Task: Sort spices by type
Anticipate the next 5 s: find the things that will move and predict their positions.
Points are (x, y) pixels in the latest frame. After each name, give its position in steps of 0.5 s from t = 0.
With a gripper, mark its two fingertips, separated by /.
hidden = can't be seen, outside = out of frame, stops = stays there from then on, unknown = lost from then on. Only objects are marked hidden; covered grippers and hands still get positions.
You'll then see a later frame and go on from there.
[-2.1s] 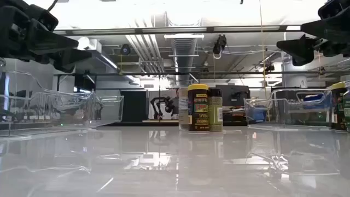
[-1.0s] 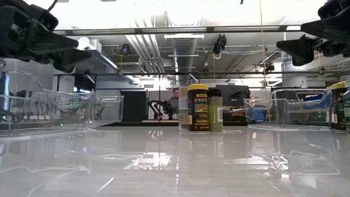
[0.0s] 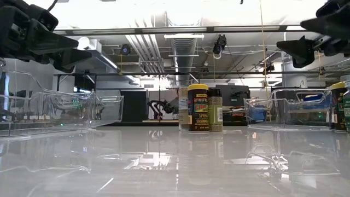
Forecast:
robot's right gripper: (300, 34)/(278, 51) (294, 3)/(270, 29) (243, 16)/(235, 36) (247, 42)/(234, 55) (238, 86)/(238, 82) (228, 118)/(232, 114) (222, 116)/(225, 117) (215, 114)/(220, 114) (220, 118)/(225, 117) (225, 115)/(228, 113) (217, 75)/(222, 78)

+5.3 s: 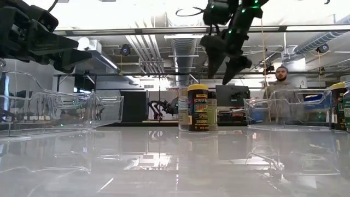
green-label oregano jar with black lid: (210, 111) (210, 111) (210, 111) (211, 106) (218, 99) (235, 89) (249, 82) (264, 94) (268, 101) stops
robot's right gripper: (210, 79)/(224, 84) (205, 88)/(219, 93) (200, 95)/(216, 99) (202, 100)/(214, 103) (222, 84)/(224, 86) (249, 73)/(235, 77) (262, 63)/(235, 70) (282, 76)/(251, 83) (285, 72)/(248, 83) (259, 40)/(246, 61) (254, 47)/(268, 61)

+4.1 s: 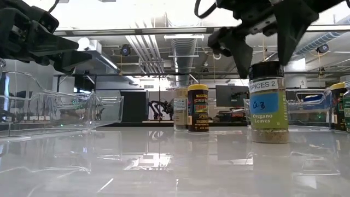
green-label oregano jar with black lid: (269, 102) (269, 102) (269, 102) (269, 102) (269, 102) (269, 102) (269, 102) (270, 100) (261, 83) (254, 59) (263, 69)
robot's right gripper: (281, 64)/(245, 77) (262, 42)/(258, 62) (254, 47)/(268, 61) (243, 41)/(266, 63) (249, 61)/(271, 74) (255, 71)/(275, 81) (254, 82)/(272, 89) (262, 85)/(276, 90) (259, 59)/(264, 68) (251, 47)/(249, 45) (273, 56)/(269, 56)

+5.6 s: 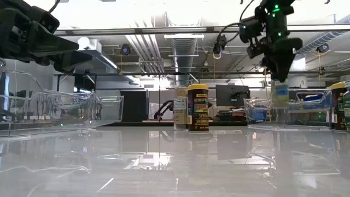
green-label oregano jar with black lid: (280, 91) (288, 107) (285, 109) stops
robot's right gripper: (282, 82)/(278, 84) (290, 98)/(285, 99) (288, 101)/(282, 102) (286, 100)/(280, 102) (286, 100)/(280, 103) (277, 85)/(273, 89) (266, 42)/(260, 57) (345, 9)/(318, 43) outside outside outside

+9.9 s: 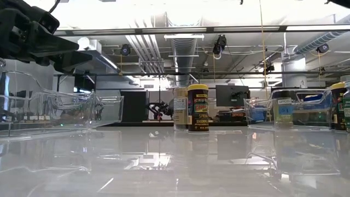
green-label spice jar with black lid: hidden hidden hidden hidden hidden hidden (290, 49) (296, 63) (301, 76) (300, 88) (303, 98)
robot's right gripper: outside outside outside outside outside outside/(337, 34) (293, 36)/(285, 32) (303, 48)/(298, 44) (305, 66)/(299, 64) (300, 77)/(296, 77) (302, 86)/(300, 87)

